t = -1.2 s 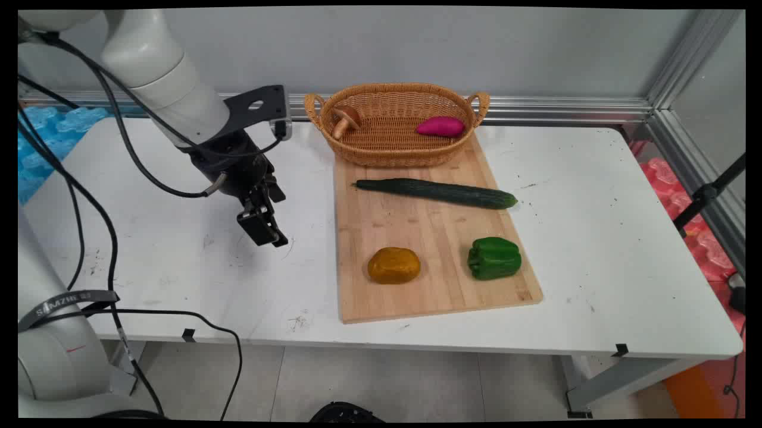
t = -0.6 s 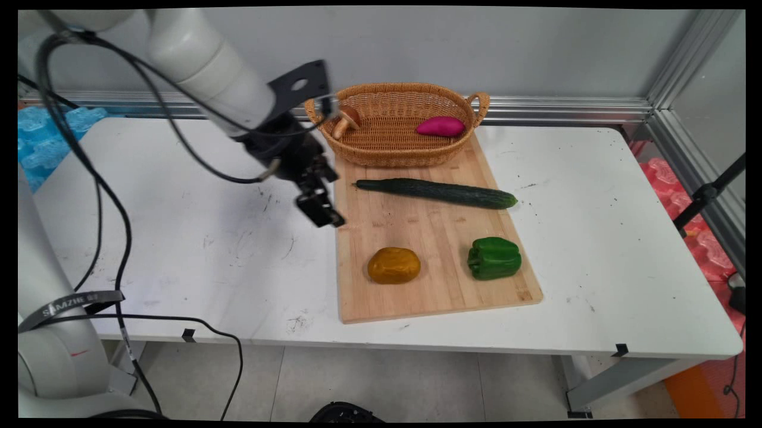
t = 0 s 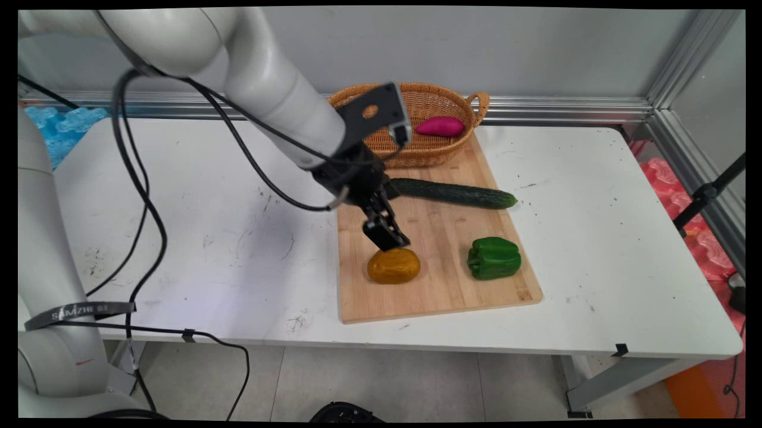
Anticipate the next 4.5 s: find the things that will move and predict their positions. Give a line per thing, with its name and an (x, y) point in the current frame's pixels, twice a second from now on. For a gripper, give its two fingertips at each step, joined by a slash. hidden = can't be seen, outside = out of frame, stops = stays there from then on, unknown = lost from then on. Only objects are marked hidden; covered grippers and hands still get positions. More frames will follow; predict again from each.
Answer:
yellow-brown potato: (394, 265) (394, 265) (394, 265) (397, 261) (410, 235) (412, 171) (413, 129) (419, 112) (428, 124) (431, 131)
black robot gripper: (405, 243)/(396, 195) (400, 264)/(393, 219) (396, 281)/(391, 241) (400, 275)/(395, 246) (412, 250)/(406, 221) (413, 182)/(408, 159) (415, 141)/(410, 119) (421, 124)/(417, 103) (430, 134)/(425, 114) (432, 141)/(427, 121)

